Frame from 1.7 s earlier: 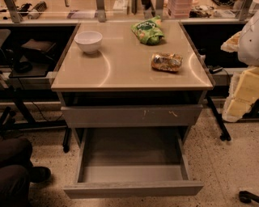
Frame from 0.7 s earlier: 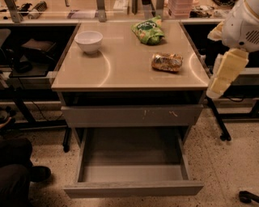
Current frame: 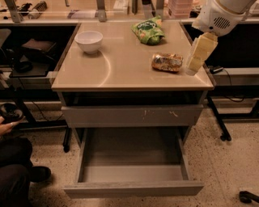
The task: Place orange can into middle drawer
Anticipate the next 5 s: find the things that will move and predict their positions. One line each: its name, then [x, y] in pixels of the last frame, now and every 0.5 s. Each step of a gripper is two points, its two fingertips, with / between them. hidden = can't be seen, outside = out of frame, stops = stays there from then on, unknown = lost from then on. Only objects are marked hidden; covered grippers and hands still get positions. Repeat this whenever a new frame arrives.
orange can: [167, 62] [167, 62] [167, 62] [167, 62] [167, 62] [167, 62] [167, 62] [167, 62] [167, 62] [168, 62] [172, 61]
robot gripper: [189, 73]/[193, 26] [180, 68]/[186, 27] [175, 66]/[182, 28] [170, 65]/[177, 30] [164, 64]/[171, 32] [167, 69]/[174, 37] [166, 67]/[172, 42] [166, 63]/[169, 50] [167, 61]/[168, 54] [168, 56]/[169, 52] [173, 46]/[172, 43]

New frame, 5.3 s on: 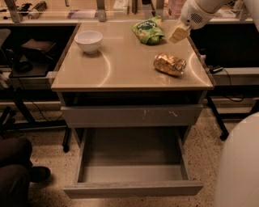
orange can: [170, 65] [168, 67] [168, 67] [169, 67] [169, 66] [169, 66] [169, 65] [168, 67] [168, 67] [172, 63] [184, 52]
robot gripper: [172, 42]/[170, 39] [171, 44]/[170, 38] [170, 50]/[170, 33] [168, 55]/[173, 30] [166, 61]/[176, 27] [163, 70]/[173, 36] [160, 78]/[170, 46] [159, 77]/[167, 54] [161, 73]/[165, 59] [164, 69]/[169, 55] [174, 58]/[181, 42]

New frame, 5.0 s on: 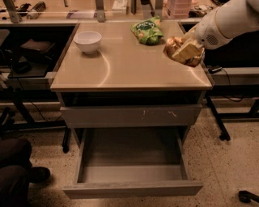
orange can: [184, 52] [186, 62] [179, 68] [155, 97] [135, 126] [135, 130] [136, 142] [136, 152] [138, 154] [141, 159] [145, 166]
robot gripper: [174, 58]/[181, 42] [174, 68]/[184, 48] [168, 76]/[177, 55] [146, 106]/[153, 85] [127, 135]/[132, 115] [127, 138]/[132, 119] [128, 149]/[134, 131] [129, 158]/[135, 142] [132, 161]/[138, 145] [134, 165]/[141, 150] [138, 170]/[146, 158]

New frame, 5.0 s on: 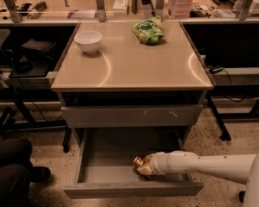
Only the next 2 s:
robot gripper: [138, 170]/[146, 158] [137, 170]/[145, 158] [137, 170]/[146, 157] [137, 172]/[149, 155] [135, 179]/[155, 149]

